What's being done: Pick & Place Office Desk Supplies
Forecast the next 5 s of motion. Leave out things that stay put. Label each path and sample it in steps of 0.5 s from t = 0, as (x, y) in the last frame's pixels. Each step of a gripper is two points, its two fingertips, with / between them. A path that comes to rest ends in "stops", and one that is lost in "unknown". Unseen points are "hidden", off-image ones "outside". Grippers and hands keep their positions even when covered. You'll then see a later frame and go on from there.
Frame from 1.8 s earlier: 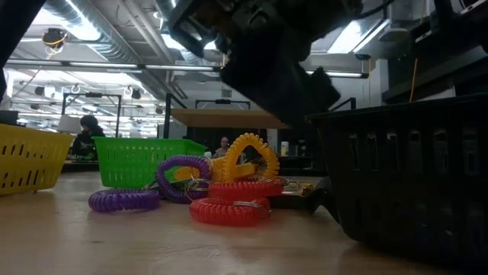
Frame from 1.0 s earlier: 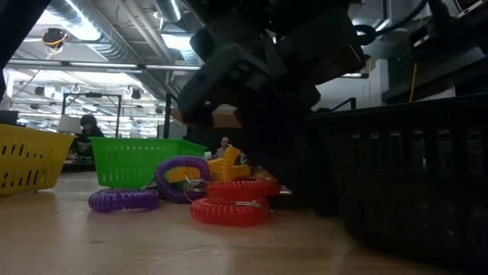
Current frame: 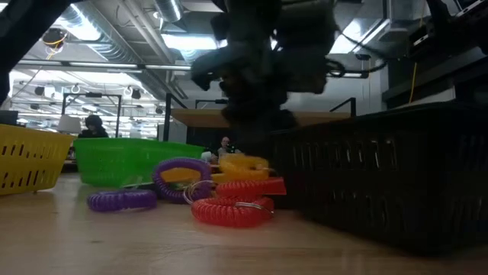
left gripper: (263, 173)/(274, 171) (192, 132)/(208, 128) (121, 91)/(142, 86) (50, 50)/(76, 43) outside outside outside outside (157, 30)/(135, 6) (158, 56)/(162, 33) (150, 97)/(169, 97)
right gripper: outside outside outside outside outside outside (404, 5)/(441, 0) (408, 24)/(428, 1) (367, 26)/(377, 2) (330, 23)/(337, 0) outside

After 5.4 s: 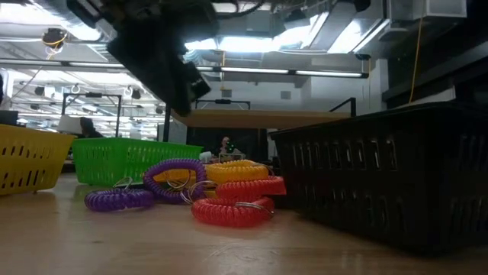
purple coil keychain: (175, 181) (175, 181) (173, 182) (156, 194) (150, 198) (153, 198) (158, 197) (156, 189) (191, 142) (202, 87) (151, 116)
purple coil keychain: (119, 200) (119, 200) (119, 200) (84, 203) (69, 204) stops
left gripper: (183, 117)/(190, 111) (213, 156)/(219, 149) (186, 160)/(192, 154) (174, 186)/(183, 180) (167, 195)/(178, 191) (163, 194)/(174, 190) (159, 196)/(171, 192) (158, 185)/(169, 182) (195, 138)/(204, 134) (202, 91)/(210, 85) (147, 116)/(154, 113)

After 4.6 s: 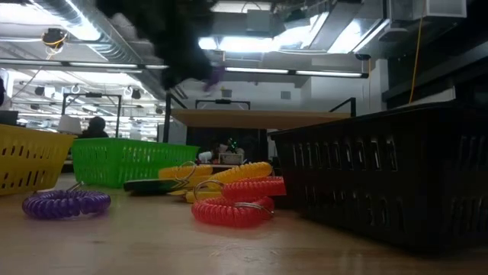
purple coil keychain: (204, 76) (138, 126) hidden hidden hidden hidden hidden hidden hidden hidden hidden
purple coil keychain: (66, 204) (66, 204) (66, 204) (66, 204) (66, 204) (66, 204) (73, 203) (100, 173) (143, 102) (152, 107) (145, 138)
left gripper: (203, 81)/(211, 76) (133, 125)/(140, 122) (128, 116)/(149, 125) (130, 71)/(140, 67) (167, 122)/(175, 117) (86, 180)/(121, 184) (82, 202)/(111, 199) (113, 170)/(126, 168) (156, 96)/(165, 92) (149, 105)/(156, 102) (154, 122)/(160, 121)

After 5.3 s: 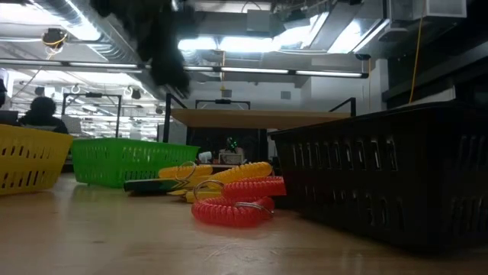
yellow coil keychain: (185, 173) (185, 173) (185, 173) (185, 173) (188, 166) (226, 89) (151, 104) (138, 140) hidden hidden hidden
left gripper: (180, 95)/(188, 97) (209, 127)/(214, 123) (197, 161)/(207, 158) (194, 174)/(204, 172) (196, 160)/(205, 158) (220, 84)/(228, 81) (146, 100)/(153, 98) (132, 138)/(138, 136) (159, 101)/(190, 95) (194, 92)/(239, 88) (221, 130)/(244, 129)

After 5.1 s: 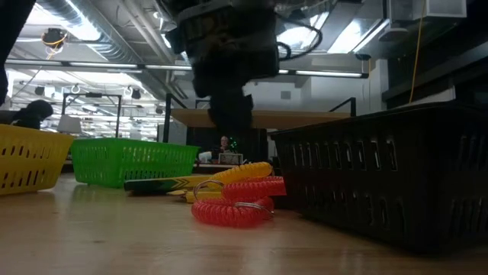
yellow coil keychain: (240, 175) (240, 175) (236, 163) (232, 150) (221, 118) (169, 107) (134, 125) hidden hidden hidden hidden
left gripper: (226, 138)/(243, 137) (239, 150)/(249, 147) (233, 149)/(242, 146) (226, 147)/(235, 144) (216, 123)/(224, 120) (171, 109)/(179, 106) (139, 125)/(146, 121) (139, 140)/(146, 137) (150, 138)/(161, 136) (192, 98)/(222, 99) (242, 114)/(265, 112)

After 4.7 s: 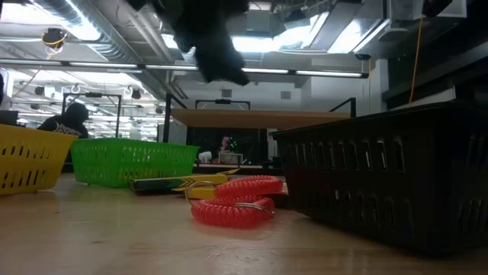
red coil keychain: (249, 187) (249, 187) (249, 187) (251, 187) (247, 182) (227, 123) (185, 102) hidden hidden hidden hidden
left gripper: (209, 82)/(247, 84) (264, 135)/(276, 130) (256, 181)/(265, 177) (250, 184)/(258, 180) (245, 177)/(253, 174) (220, 115)/(226, 112) (180, 96)/(185, 93) (149, 115)/(155, 112) (133, 133)/(139, 130) (170, 118)/(177, 114) (214, 136)/(222, 132)

